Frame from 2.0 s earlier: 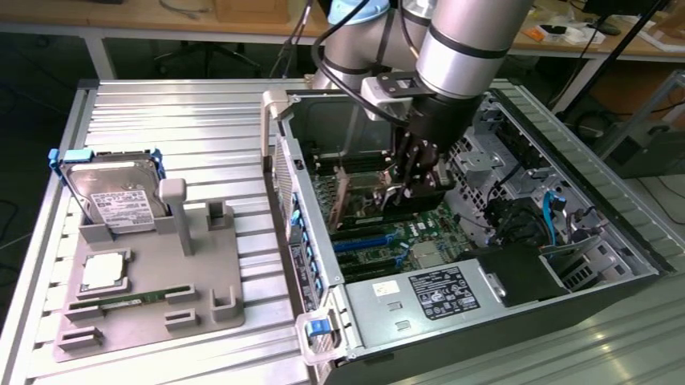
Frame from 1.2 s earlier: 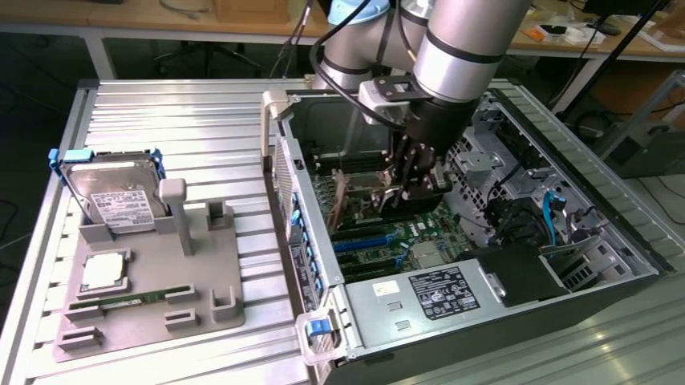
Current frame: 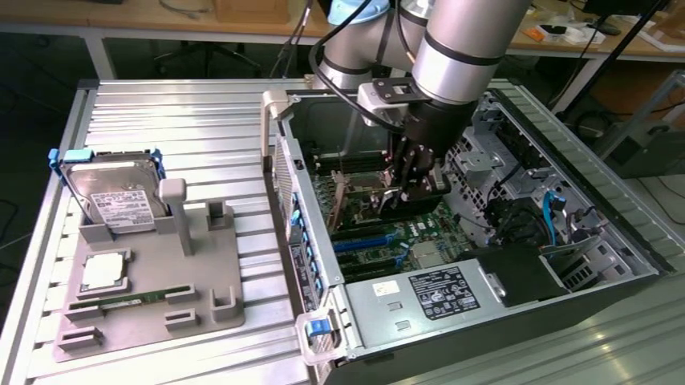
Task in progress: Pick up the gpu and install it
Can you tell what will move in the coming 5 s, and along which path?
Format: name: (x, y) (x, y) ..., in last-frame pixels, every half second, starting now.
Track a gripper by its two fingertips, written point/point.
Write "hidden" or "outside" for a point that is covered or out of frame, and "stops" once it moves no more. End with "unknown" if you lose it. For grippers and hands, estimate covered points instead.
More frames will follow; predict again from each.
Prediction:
black graphics card: (390, 204) (390, 204) (388, 206) (386, 209) (383, 213) (379, 216) (375, 219) (371, 222) stops
robot gripper: (399, 202)/(397, 195) (399, 202)/(397, 195) (398, 204)/(396, 196) (394, 208)/(392, 200) (391, 212)/(389, 204) (385, 215)/(383, 207) (381, 220)/(379, 212) (377, 224)/(375, 216) stops

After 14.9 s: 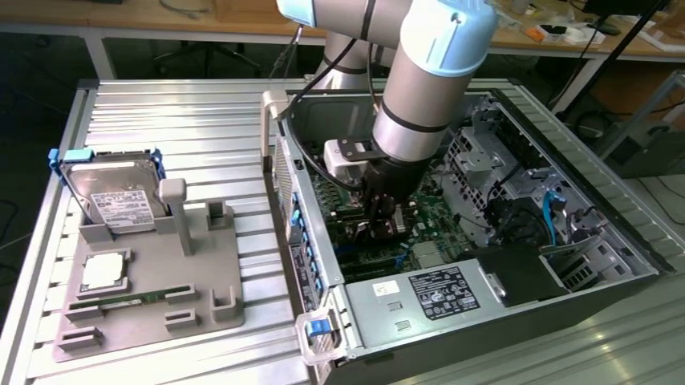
robot gripper: (372, 233)/(370, 226) (372, 233)/(370, 226) (372, 233)/(370, 226) (372, 234)/(370, 226) (372, 235)/(370, 227) (371, 235)/(369, 228) (374, 234)/(370, 221) (376, 233)/(371, 215) (379, 232)/(371, 209) stops

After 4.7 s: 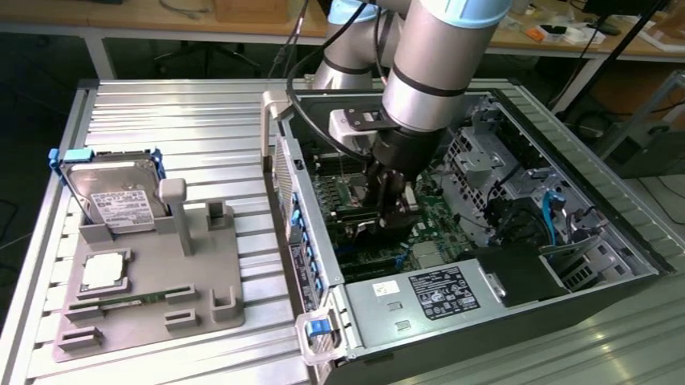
robot gripper: (381, 226)/(374, 202) (378, 221)/(374, 208) (377, 218)/(375, 212) (377, 217)/(376, 213) (377, 217)/(376, 213) (377, 217)/(376, 212) (377, 216)/(376, 212) (377, 216)/(376, 212) (376, 217)/(375, 213) (374, 221)/(373, 216) (368, 219)/(367, 214)

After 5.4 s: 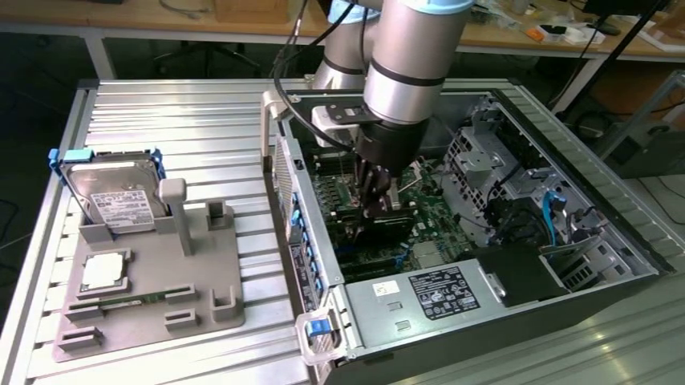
robot gripper: (362, 216)/(361, 212) (356, 215)/(355, 211) (352, 215)/(351, 210) (349, 214)/(348, 210) (345, 213)/(344, 209) (342, 212)/(341, 208) (339, 211)/(337, 207) (335, 211)/(334, 206) (332, 210)/(331, 206) stops

